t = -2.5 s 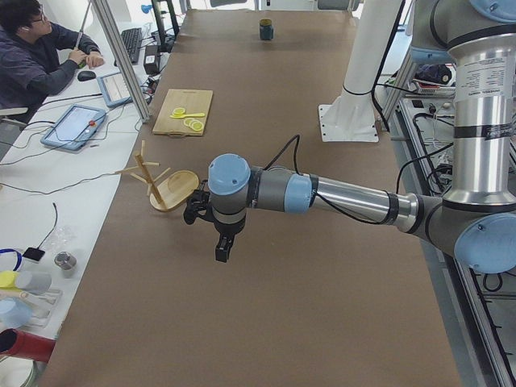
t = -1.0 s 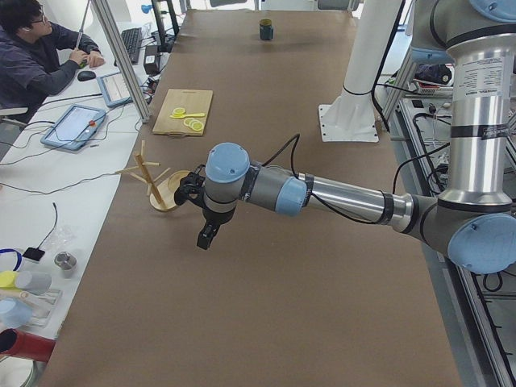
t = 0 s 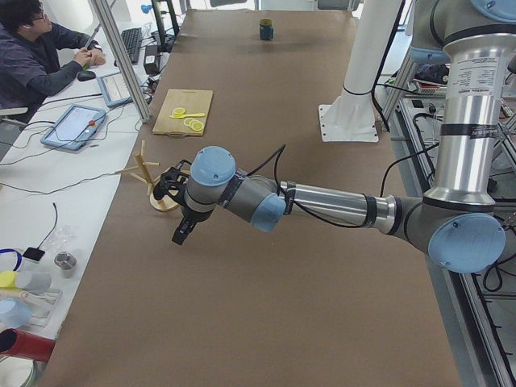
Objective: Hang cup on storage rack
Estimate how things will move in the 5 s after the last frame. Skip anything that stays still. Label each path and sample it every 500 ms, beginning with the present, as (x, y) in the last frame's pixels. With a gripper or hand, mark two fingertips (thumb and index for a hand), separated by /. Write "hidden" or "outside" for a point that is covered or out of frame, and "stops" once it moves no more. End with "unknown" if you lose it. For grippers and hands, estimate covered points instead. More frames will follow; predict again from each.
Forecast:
dark blue mug with yellow inside: (266, 30) (266, 30) (266, 30) (266, 30) (266, 30) (266, 30) (266, 30) (266, 30) (266, 30) (260, 29) (247, 27)
human hand on the left: (85, 48)/(91, 53) (80, 41)/(85, 45) (71, 35)/(74, 39) (56, 32)/(56, 34) (42, 29)/(37, 29) (37, 29)/(30, 28) stops
robot's left gripper: (181, 240)/(198, 215) (177, 227)/(196, 205) stops
robot's right gripper: outside (267, 6)/outside (275, 14)/(270, 8) (276, 15)/(271, 10) (270, 13)/(267, 9) (264, 12)/(262, 8) (258, 21)/(258, 17) (263, 25)/(263, 21) (265, 25)/(265, 22) (264, 23)/(264, 23) (250, 16)/(251, 16)

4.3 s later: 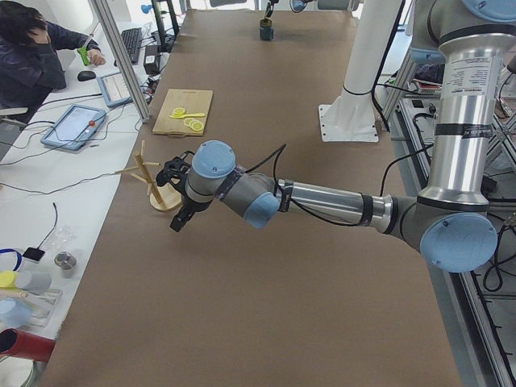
dark blue mug with yellow inside: (266, 30) (253, 28) (240, 26) (234, 40) (236, 68) (241, 88) (250, 102) (255, 111) stops
robot's left gripper: (179, 226)/(198, 204) (179, 226)/(198, 205) (180, 226)/(199, 204) (182, 224)/(199, 202) (183, 222)/(200, 200) (184, 221)/(201, 199) (184, 222)/(201, 200) (183, 223)/(199, 201) (183, 223)/(199, 201) (184, 213)/(200, 192) (201, 168)/(215, 149)
robot's right gripper: (265, 24)/(265, 23) (259, 20)/(259, 20) (241, 15)/(241, 15) (224, 37)/(224, 37) (234, 61)/(234, 61) (249, 82)/(249, 81) (257, 98)/(257, 98) (259, 102)/(259, 101) (253, 102)/(257, 98) (238, 85)/(245, 75) (227, 60)/(230, 50)

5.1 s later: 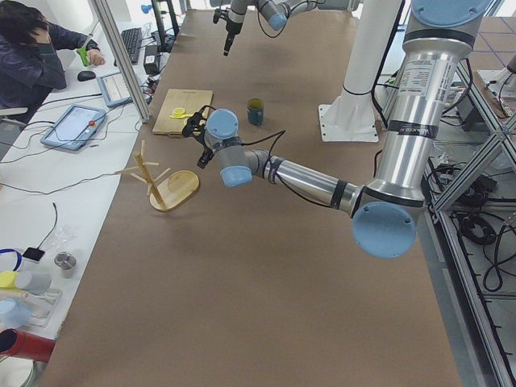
dark blue mug with yellow inside: (256, 112) (256, 112) (256, 112) (256, 112) (256, 112) (256, 112) (256, 112) (256, 112) (255, 112) (249, 107) (243, 102)
human hand on the left: (38, 30)/(31, 29) (39, 29)/(33, 29) (42, 29)/(35, 28) (45, 27)/(37, 26) (59, 29)/(62, 34) (62, 29)/(72, 35) (55, 26)/(65, 30) (40, 27)/(41, 25) (26, 28)/(19, 19) (38, 25)/(36, 21) (50, 23)/(54, 23)
robot's left gripper: (204, 163)/(218, 144) (220, 145)/(233, 131) (241, 135)/(255, 122) (258, 132)/(271, 122) (258, 127)/(270, 119) (258, 121)/(269, 114) (254, 120)/(262, 115) (252, 120)/(261, 115) (254, 120)/(261, 116) (257, 116)/(260, 114) (251, 112)/(253, 109)
robot's right gripper: (226, 57)/(229, 47) (227, 37)/(227, 28) (234, 19)/(232, 11) (245, 8)/(242, 1) stops

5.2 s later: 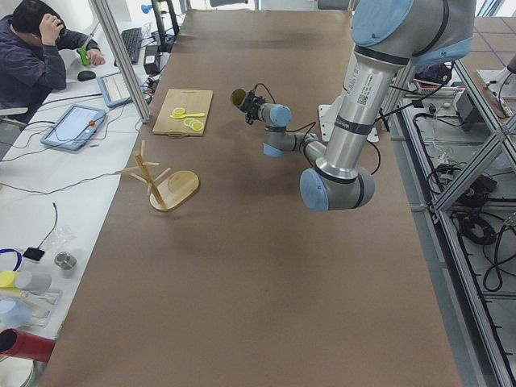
dark blue mug with yellow inside: (240, 100) (220, 97) (191, 98) (161, 100) (145, 104) (145, 116) (146, 125) (147, 133) (148, 141) (148, 144) (147, 146)
human hand on the left: (56, 22)/(62, 24) (43, 22)/(40, 15) (53, 30)/(56, 28) (66, 39)/(76, 43) (64, 31)/(72, 35) (74, 32)/(81, 36) (70, 31)/(74, 33) (61, 29)/(63, 28) (52, 27)/(51, 23) (54, 26)/(54, 23) (60, 26)/(62, 24)
robot's left gripper: (246, 111)/(248, 107) (228, 105)/(228, 101) (208, 99)/(206, 95) (179, 101)/(176, 99) (160, 105)/(156, 103) (161, 119)/(157, 117) (164, 129)/(160, 126) (166, 137)/(162, 135) (165, 145)/(161, 143) (164, 149)/(160, 147) (171, 154)/(156, 145)

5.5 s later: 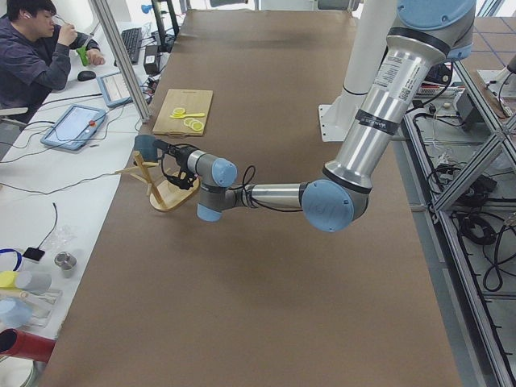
human hand on the left: (65, 26)/(70, 25) (56, 23)/(59, 20) (46, 22)/(47, 17) (37, 25)/(37, 22) (28, 28)/(26, 28) (26, 30)/(24, 30) (35, 27)/(38, 23) (38, 27)/(43, 21) stops
robot's left gripper: (173, 153)/(156, 143) (179, 150)/(162, 139) (202, 146)/(189, 129) (219, 153)/(218, 130) (204, 176)/(215, 154) (177, 205)/(196, 190) (163, 228)/(185, 219) (182, 240)/(200, 221) (215, 268)/(221, 239) (227, 286)/(230, 255) (231, 290)/(235, 259)
robot's right gripper: (247, 6)/outside (247, 6)/outside (247, 6)/outside (247, 6)/outside (247, 6)/outside (247, 6)/outside (247, 6)/outside (247, 6)/outside (249, 7)/(246, 0) (256, 10)/(253, 2) (256, 13)/(253, 5)

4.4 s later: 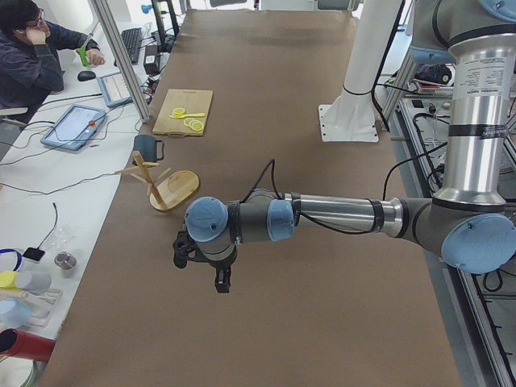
robot's left gripper: (227, 283)/(229, 252) (230, 289)/(234, 258) (235, 293)/(238, 262) (237, 294)/(239, 263) (231, 289)/(236, 258) stops

